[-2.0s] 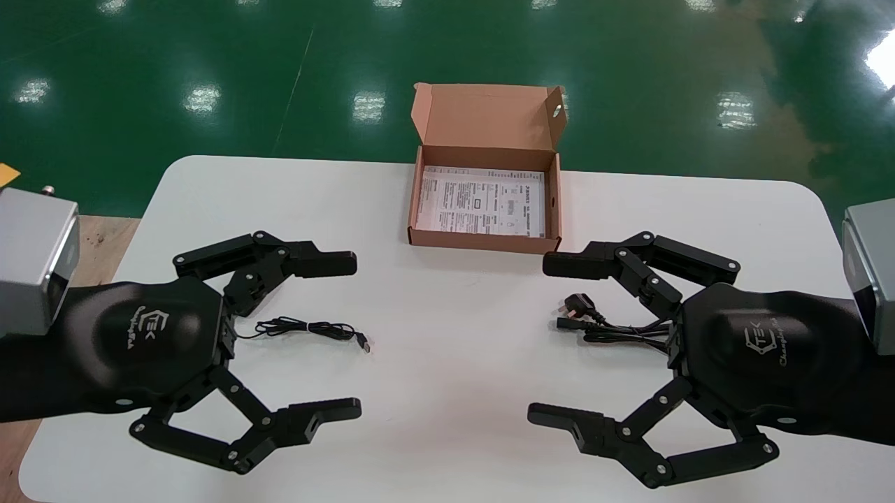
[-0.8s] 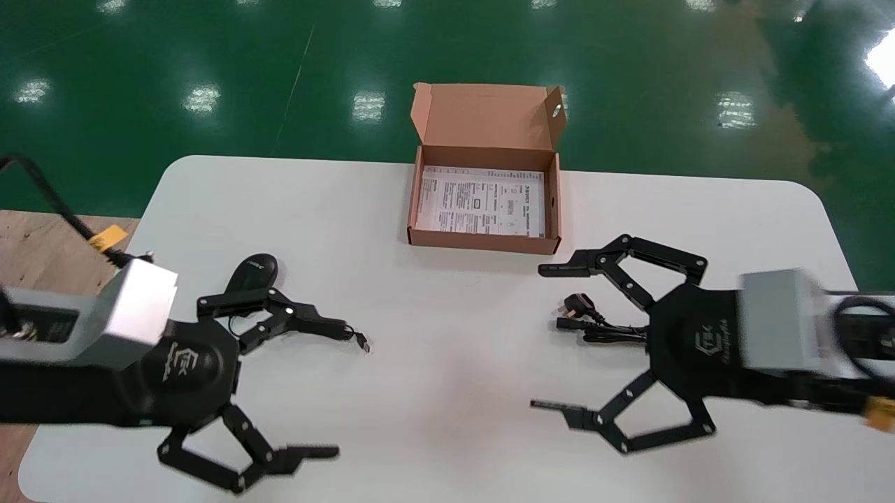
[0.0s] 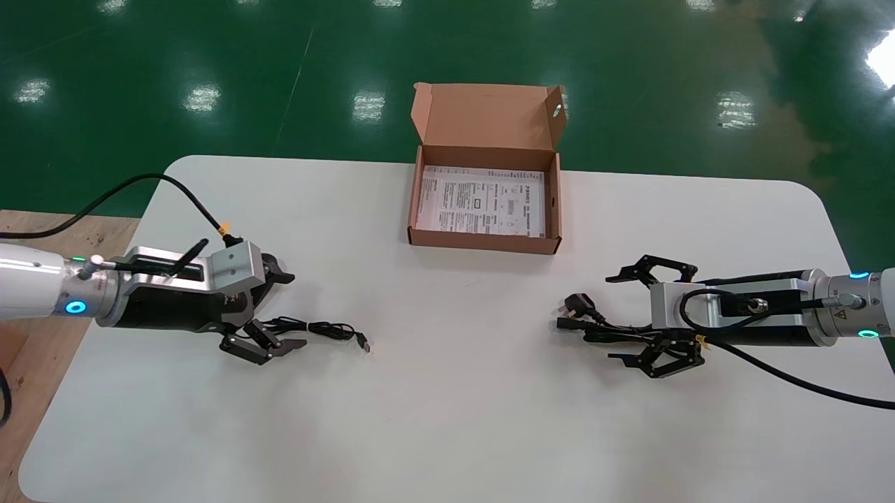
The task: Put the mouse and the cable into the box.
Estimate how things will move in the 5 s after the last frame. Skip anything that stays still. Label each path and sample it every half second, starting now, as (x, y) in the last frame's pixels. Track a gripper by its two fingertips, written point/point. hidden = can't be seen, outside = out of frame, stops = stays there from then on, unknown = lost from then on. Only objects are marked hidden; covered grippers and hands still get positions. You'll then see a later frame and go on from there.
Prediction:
black wired mouse: (250, 282) (250, 282) (250, 282) (250, 282) (250, 282) (255, 258) (316, 168) (363, 62) (302, 49) (325, 99) (399, 134)
black power cable: (622, 327) (622, 327) (622, 326) (620, 320) (617, 306) (620, 261) (571, 183) (487, 166) (479, 186) (479, 200) (482, 205)
robot's left gripper: (302, 345)/(297, 292) (298, 352)/(293, 300) (296, 353)/(293, 304) (300, 346)/(298, 310) (303, 334)/(302, 320) (304, 283)/(304, 278) (342, 94)/(341, 89) outside outside outside (433, 42)/(433, 36)
robot's right gripper: (618, 336)/(617, 278) (636, 333)/(636, 279) (636, 330)/(637, 278) (632, 324)/(632, 285) (629, 312)/(629, 296) (629, 282)/(630, 276) (577, 173)/(578, 167) (501, 168)/(501, 162) (491, 187)/(490, 181) (495, 182)/(495, 173) (591, 129)/(598, 105)

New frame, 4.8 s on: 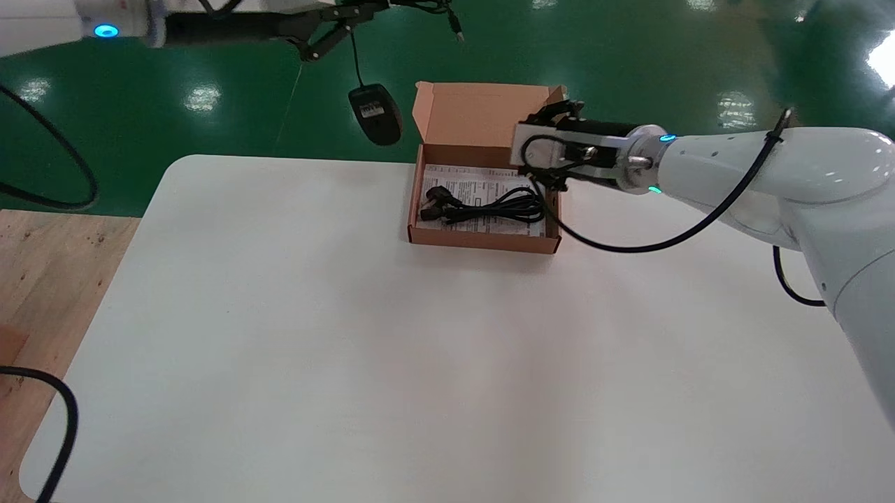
black wired mouse: (376, 115) (434, 163) (468, 193) stops
robot's left gripper: (392, 17)/(391, 11) (475, 87)/(475, 82) (496, 161)/(496, 157) (491, 183)/(491, 178) (473, 188)/(473, 184) (464, 183)/(464, 179) (465, 186)/(464, 175) (466, 198)/(461, 167) (461, 212)/(442, 159) (436, 230)/(409, 164) (392, 292)/(373, 207)
robot's right gripper: (540, 148)/(543, 132) (652, 131)/(667, 92) (720, 153)/(742, 96) (754, 162)/(776, 100) (753, 170)/(772, 109) (722, 180)/(737, 120) (710, 184)/(725, 126) (694, 184)/(712, 125) (633, 189)/(660, 130) (590, 206)/(621, 143) (561, 263)/(587, 186)

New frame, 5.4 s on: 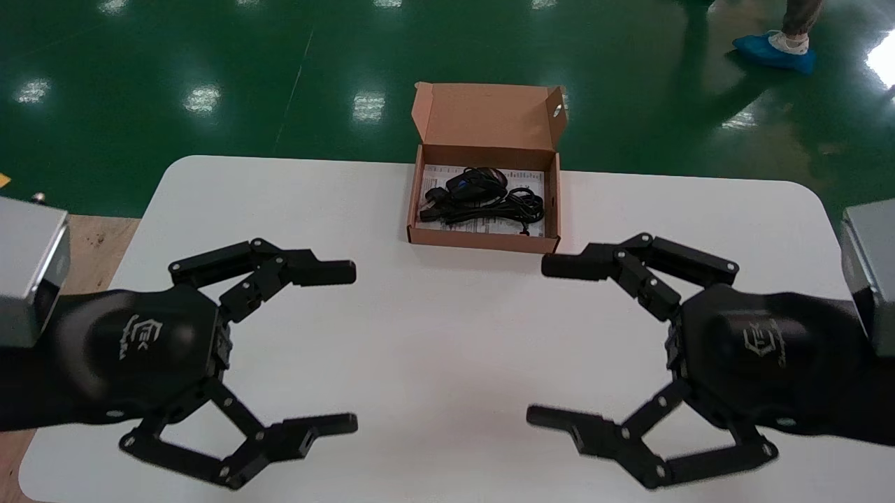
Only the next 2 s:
robot's left gripper: (351, 394)/(347, 279) (341, 420)/(342, 298) (343, 411)/(343, 292) stops
robot's right gripper: (551, 368)/(563, 260) (552, 406)/(558, 286) (552, 391)/(560, 277) stops

